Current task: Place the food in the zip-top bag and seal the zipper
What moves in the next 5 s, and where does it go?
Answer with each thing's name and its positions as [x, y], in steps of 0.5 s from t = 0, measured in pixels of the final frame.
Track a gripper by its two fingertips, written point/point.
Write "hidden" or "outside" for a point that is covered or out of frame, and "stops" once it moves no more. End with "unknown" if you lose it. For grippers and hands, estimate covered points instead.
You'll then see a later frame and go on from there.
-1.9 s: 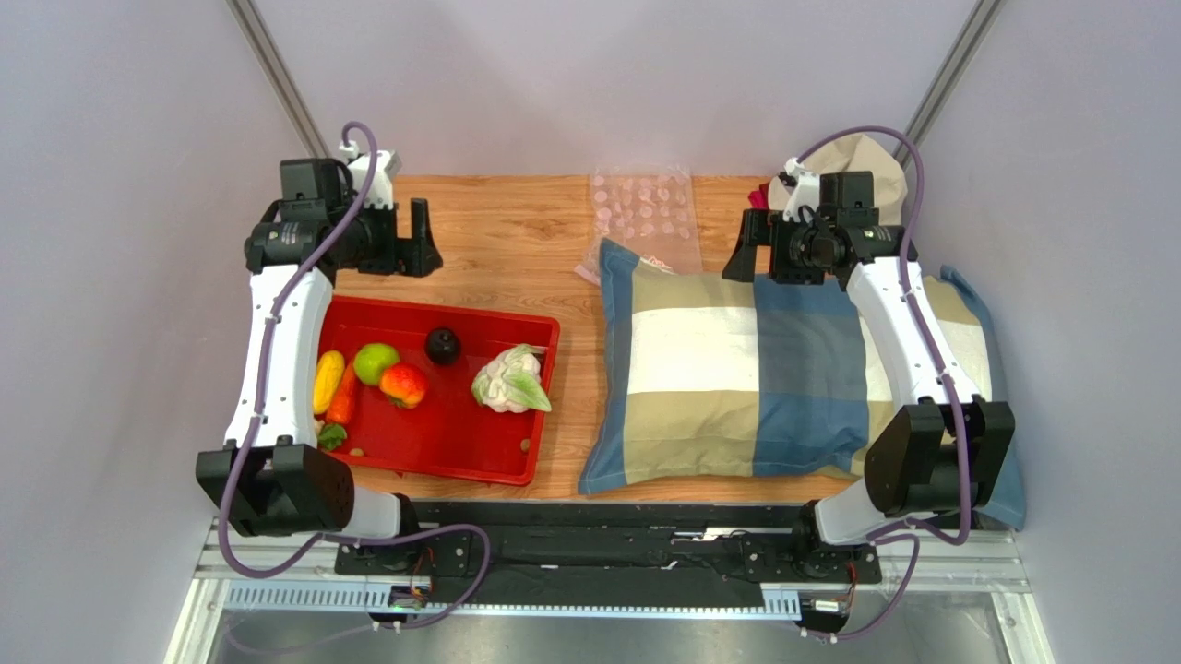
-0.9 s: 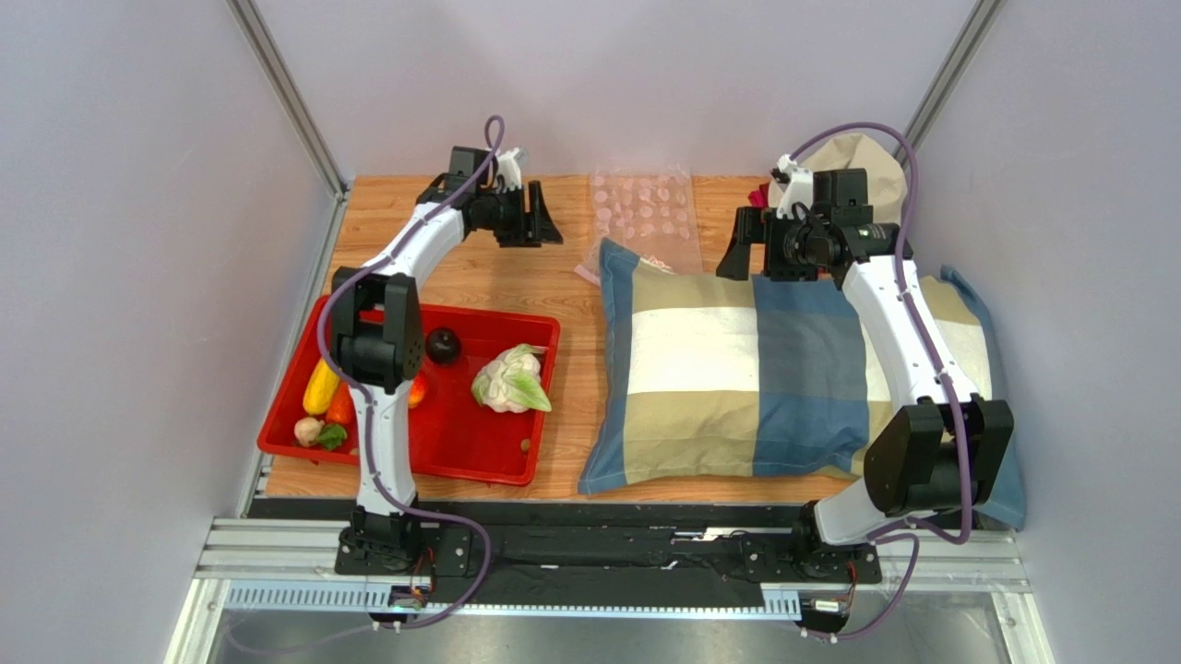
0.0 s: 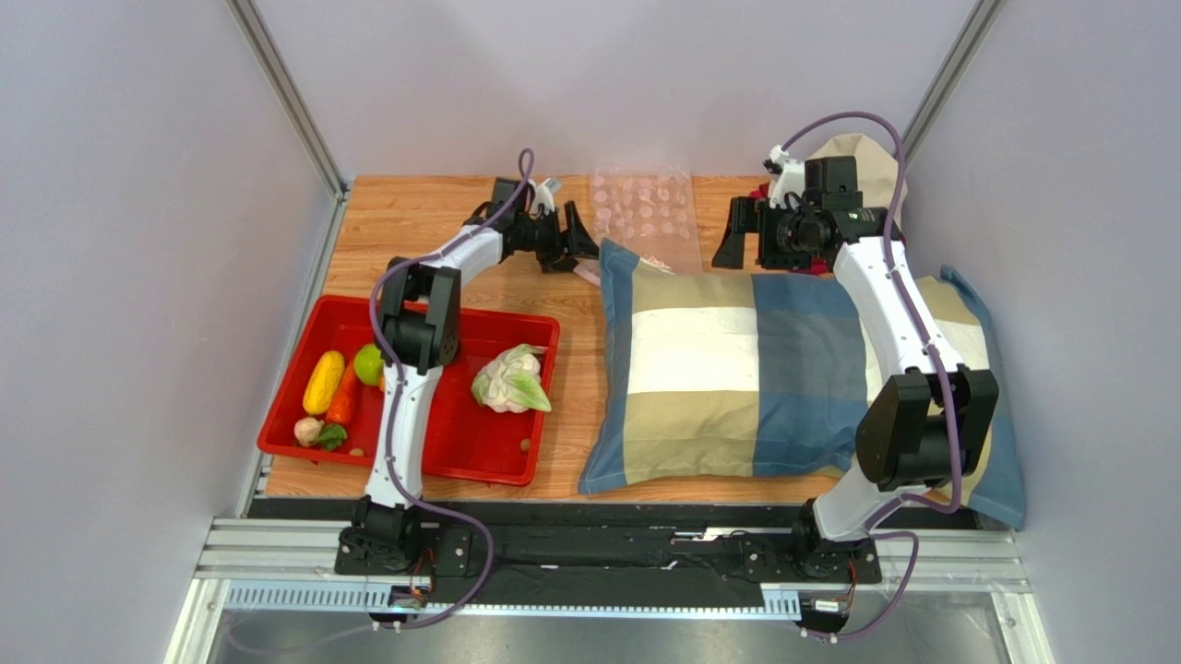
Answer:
clear zip-top bag: [642, 227] [592, 216] [560, 228] [557, 244] [559, 256] [529, 267] [526, 202] [551, 198] [554, 260] stops
robot's left gripper: [585, 268]/[606, 257] [577, 249]/[577, 249] [535, 197]/[535, 197] [533, 212]/[533, 212] [530, 218]/[530, 218] [527, 224]/[527, 224] [442, 185]/[472, 171] [501, 229]/[521, 217] [518, 279]/[536, 256] [472, 264]/[496, 250] [497, 268]/[517, 257]
robot's right gripper: [714, 263]/[759, 264] [710, 256]/[753, 250] [637, 262]/[665, 225] [573, 263]/[586, 235] [548, 284]/[558, 253] [563, 260]/[563, 260] [586, 181]/[586, 181] [577, 182]/[577, 182] [541, 242]/[541, 242] [519, 250]/[519, 250] [514, 238]/[514, 238]

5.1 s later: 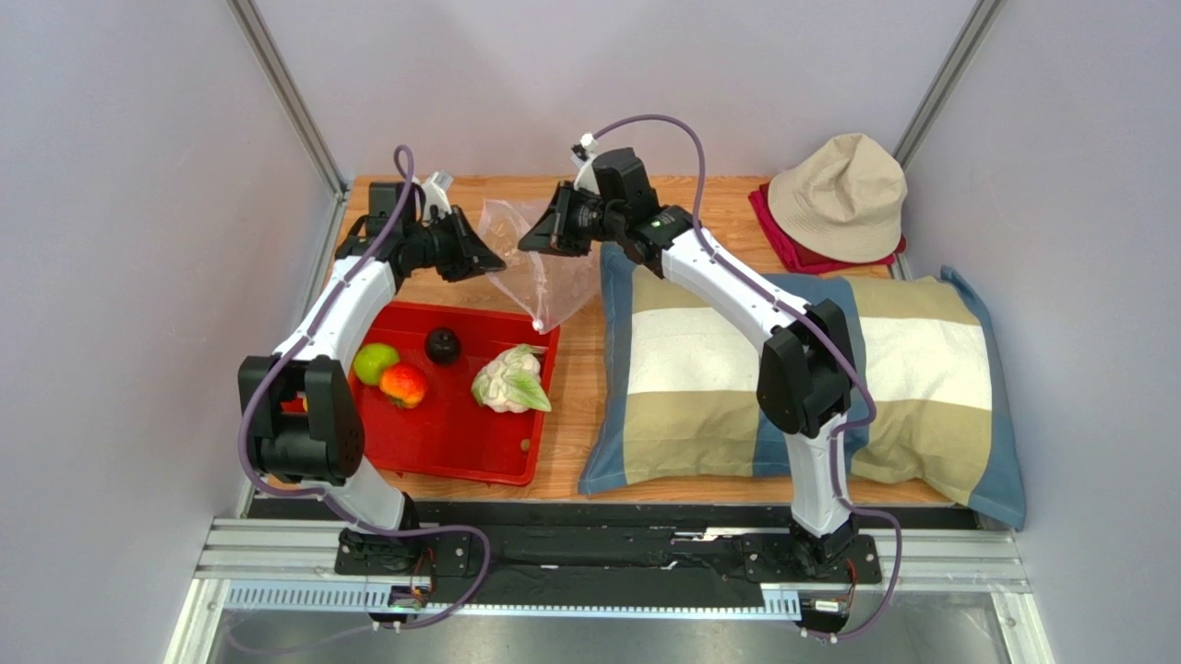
white cauliflower: [511, 380] [511, 380] [511, 380] [511, 380] [508, 366] [499, 330] [491, 276] [513, 271] [514, 275] [500, 252] [520, 274]
robot's left gripper: [502, 265]/[503, 264] [469, 276]/[471, 275] [435, 290]/[471, 296] [497, 368]/[511, 417] [517, 357]/[522, 389] [499, 330]/[500, 332] [510, 241]/[520, 245] [502, 260]/[514, 252] [496, 262]/[509, 252] [485, 242]/[502, 235] [474, 244]/[521, 241]
robot's right gripper: [523, 243]/[523, 243] [556, 248]/[556, 248] [566, 242]/[566, 242] [565, 242]/[565, 242] [564, 243]/[564, 243] [558, 240]/[558, 240] [548, 233]/[548, 233] [553, 237]/[553, 237] [536, 256]/[536, 256] [514, 245]/[514, 245] [518, 226]/[518, 226]

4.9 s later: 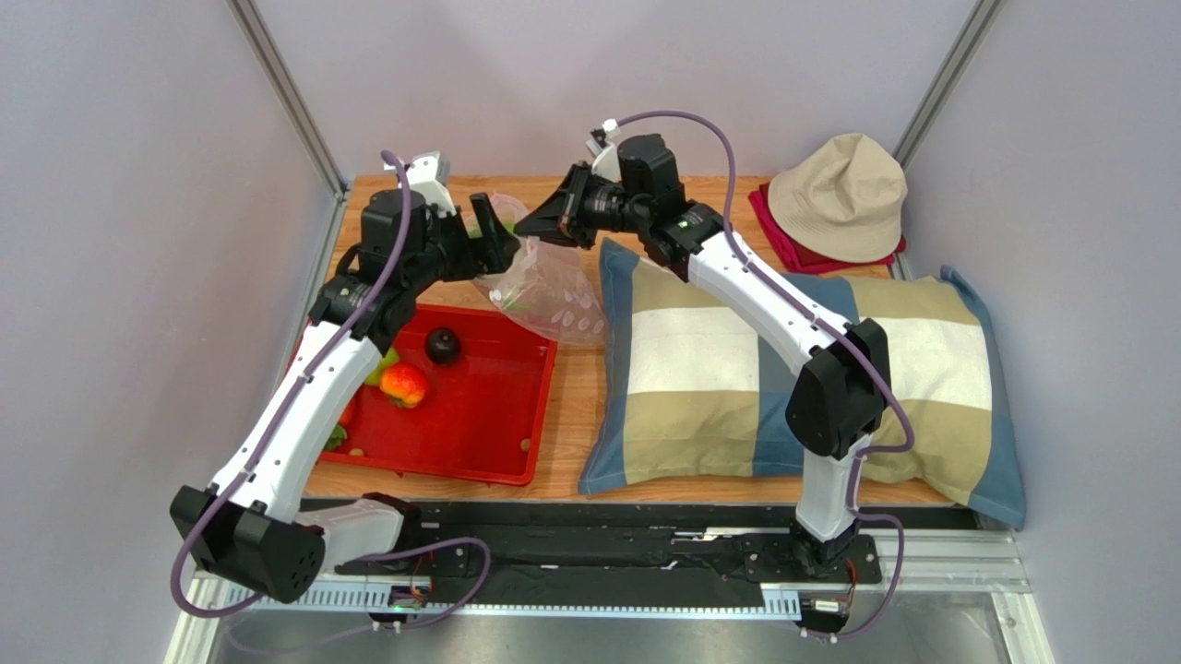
clear zip-top bag: [544, 278] [548, 260] [546, 260] [540, 260] [539, 259] [545, 252] [551, 255] stops
white cauliflower: [515, 271] [559, 295] stops
red-orange fruit: [402, 386] [402, 386] [402, 386] [402, 386] [402, 386] [402, 386] [402, 386] [402, 386] hidden [447, 247] [525, 219]
robot's left gripper: [472, 248]/[518, 242] [448, 220]/[491, 223] [477, 238]/[495, 236] [492, 243]/[492, 243] [490, 243]/[490, 243] [434, 232]/[480, 232] [383, 337]/[431, 343] [386, 366]/[426, 387] [396, 385]/[430, 407] [412, 200]/[456, 227] [520, 217]/[554, 246]
robot's right gripper: [515, 230]/[515, 230] [528, 213]/[528, 213] [529, 224]/[529, 224] [558, 249]/[569, 251] [566, 241]/[566, 241] [578, 217]/[578, 217] [577, 229]/[577, 229] stops

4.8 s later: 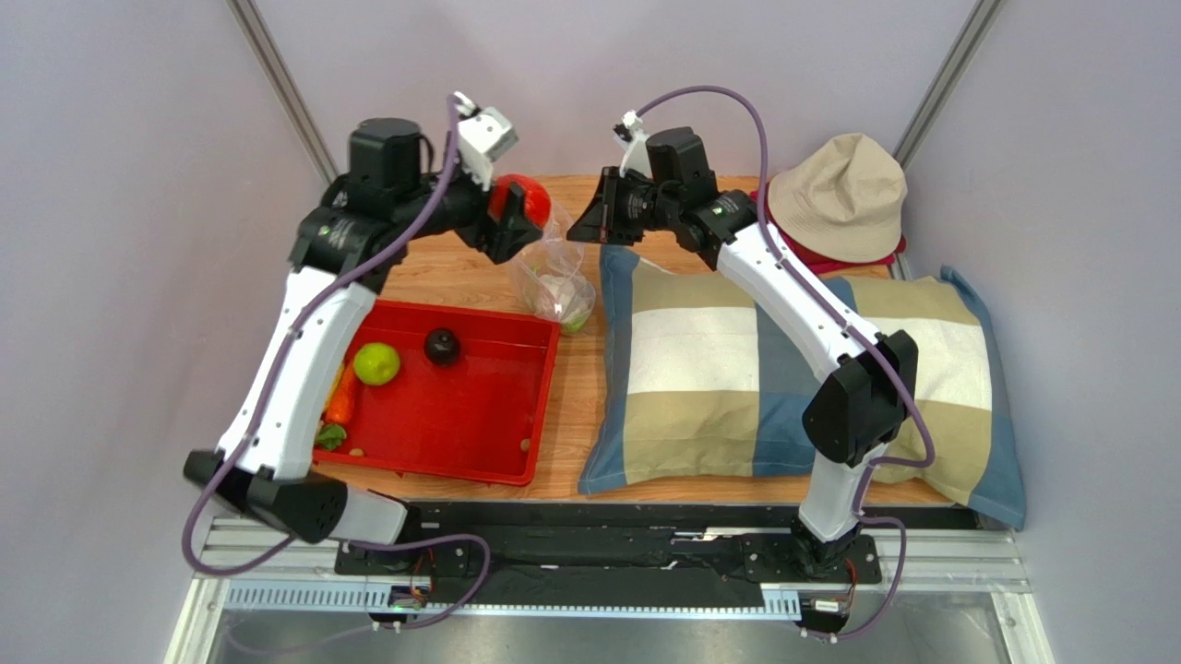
red-orange fruit: [522, 201] [530, 258] [544, 276] [551, 284] stops
dark purple plum: [443, 345] [443, 345] [443, 345] [443, 345] [451, 330] [499, 244] [533, 242] [550, 293] [557, 299] stops
green fruit: [376, 363] [376, 363] [376, 363] [376, 363] [376, 363] [376, 363] [376, 363] [376, 363] [376, 363] [381, 353] [462, 223]
robot's left gripper: [505, 196]/[540, 229] [488, 205]/[529, 235] [410, 321]/[454, 336] [416, 334]/[456, 349] [433, 339]/[455, 347] [436, 186]/[464, 201] [519, 210]/[558, 231] [371, 264]/[419, 273] [359, 361]/[402, 372] [366, 358]/[397, 368] [445, 206]/[480, 230]

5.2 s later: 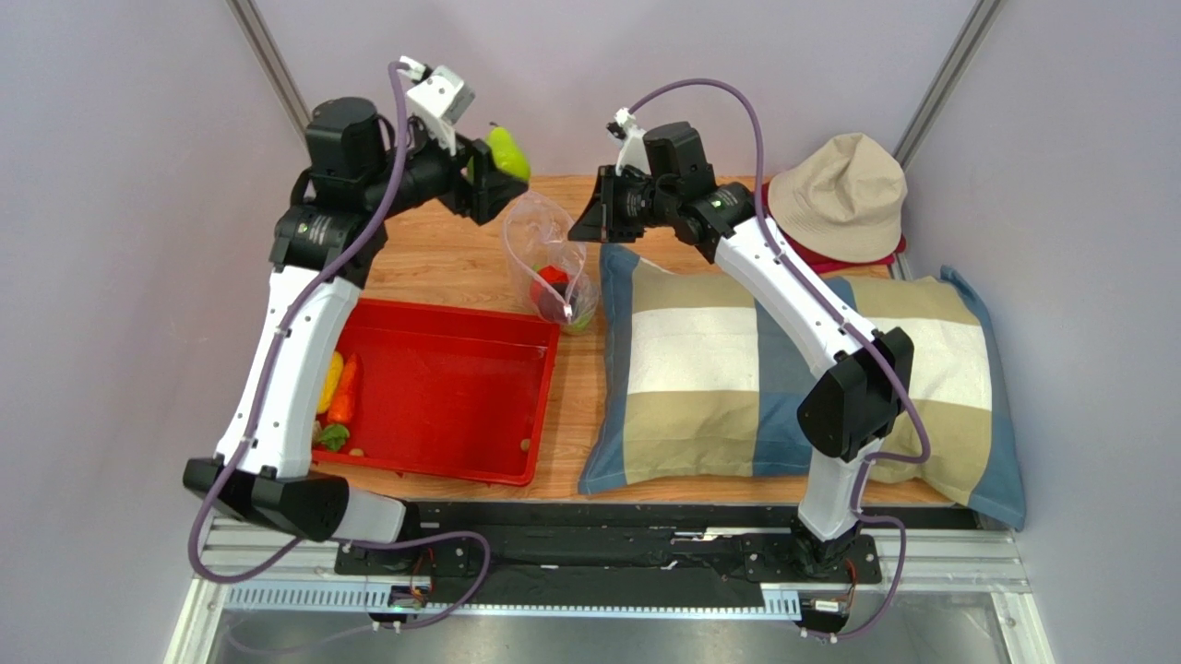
green fruit: [504, 157] [540, 201] [536, 253] [533, 253] [531, 255] stops
orange carrot with green leaves: [341, 404] hidden [341, 404] [341, 404] [345, 403] [365, 397] [414, 190] [540, 163] [551, 193] [542, 188] [545, 218]
robot's left gripper: [492, 156]/[526, 183] [529, 196]/[561, 214] [439, 183]/[487, 199] [317, 367]/[366, 376] [324, 404]/[363, 413] [361, 397]/[377, 401] [402, 202]/[422, 211] [538, 167]/[553, 182] [548, 202]/[564, 212] [536, 191]/[554, 205] [499, 192]/[540, 217]
robot's right gripper: [571, 236]/[571, 236] [570, 221]/[570, 221] [581, 205]/[581, 205] [580, 208]/[580, 208] [579, 212]/[579, 212] [579, 215]/[579, 215] [577, 213]/[577, 213] [577, 214]/[577, 214] [576, 210]/[576, 210] [575, 207]/[575, 207] [580, 201]/[580, 201]

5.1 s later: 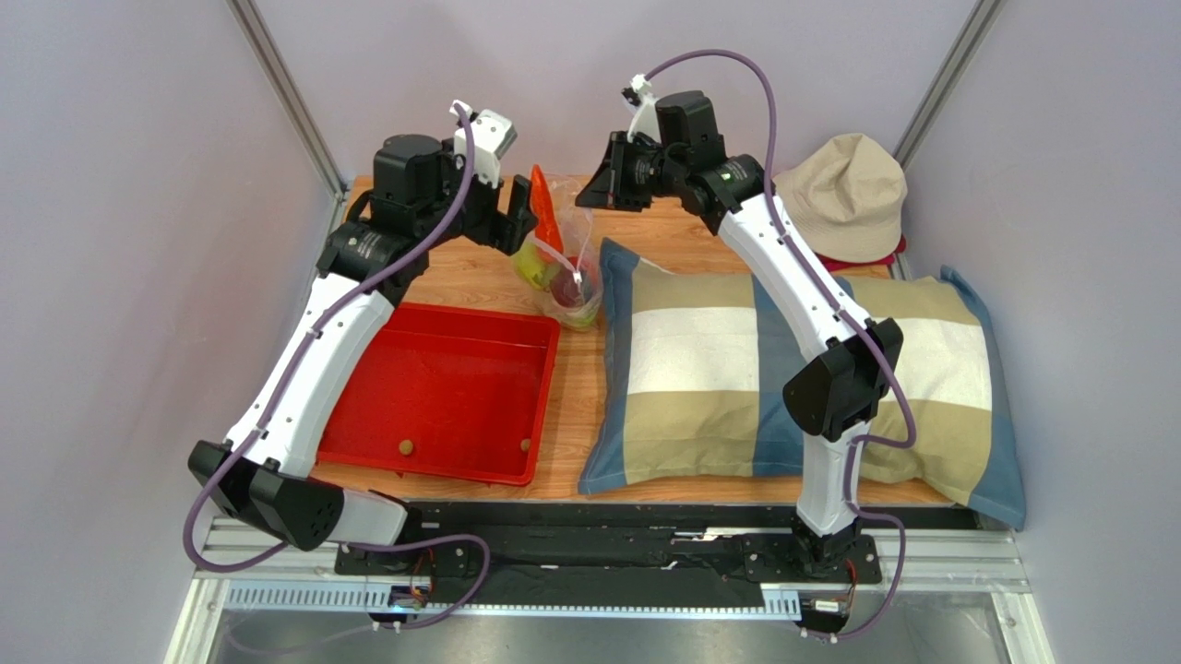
clear zip-top bag: [555, 255] [555, 256] [545, 224] [549, 245] [552, 242] [546, 242] [546, 243] [548, 244] [541, 251] [540, 260] [544, 264]
white cauliflower: [572, 303] [572, 303] [543, 284] [550, 294] [559, 295] stops
red-orange fruit: [568, 282] [568, 282] [557, 255] [561, 263] [571, 259] [568, 260] stops
dark purple plum: [572, 290] [570, 290] [559, 262] [537, 283] [529, 280] [515, 279] [517, 282] [517, 282] [514, 286] stops
green fruit: [533, 264] [531, 271] [511, 249] [515, 264] hidden [541, 264] stops
orange carrot with green leaves: [546, 223] [541, 227] [523, 216] [522, 243] [529, 239] [526, 242] [524, 245] [524, 245] [519, 249] [518, 258] [522, 264]
yellow squash: hidden hidden hidden hidden [325, 382] [325, 382] [329, 382] [353, 376] [399, 255] [473, 184] [515, 197]
robot's left gripper: [498, 196]/[539, 219] [523, 241]/[530, 243] [528, 200]/[528, 200] [528, 214]/[528, 214] [429, 215]/[474, 220] [323, 360]/[370, 367] [313, 378]/[353, 390] [347, 395]/[365, 399] [356, 246]/[377, 254] [498, 191]/[513, 201] [514, 216]/[538, 229]
robot's right gripper: [579, 201]/[579, 201] [577, 203]/[577, 203] [584, 164]/[584, 164] [579, 194]/[579, 194] [575, 205]/[575, 205] [568, 196]/[568, 196] [568, 200]/[568, 200] [568, 201]/[568, 201] [557, 220]/[557, 220] [547, 215]/[547, 215] [553, 207]/[553, 207]

